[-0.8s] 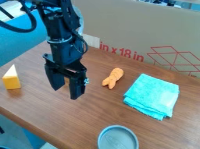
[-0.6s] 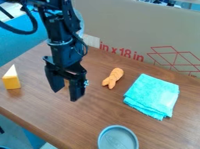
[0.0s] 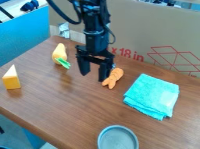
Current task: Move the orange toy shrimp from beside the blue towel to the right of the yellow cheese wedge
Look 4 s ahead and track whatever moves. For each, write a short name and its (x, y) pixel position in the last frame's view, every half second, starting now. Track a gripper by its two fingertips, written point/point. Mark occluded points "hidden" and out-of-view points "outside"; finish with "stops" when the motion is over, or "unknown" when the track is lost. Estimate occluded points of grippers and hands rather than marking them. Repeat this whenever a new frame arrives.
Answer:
orange toy shrimp: (114, 78) (114, 78) (114, 78) (115, 78) (107, 75) (62, 87) (44, 89) (40, 90) (40, 91)
black robot gripper: (85, 74)/(102, 81) (98, 77)/(115, 84) (103, 77)/(119, 85) (108, 80)/(120, 85) (101, 76)/(112, 82) (56, 88)/(67, 93) (38, 90)/(50, 95) (33, 90)/(47, 95) (34, 81)/(53, 86)

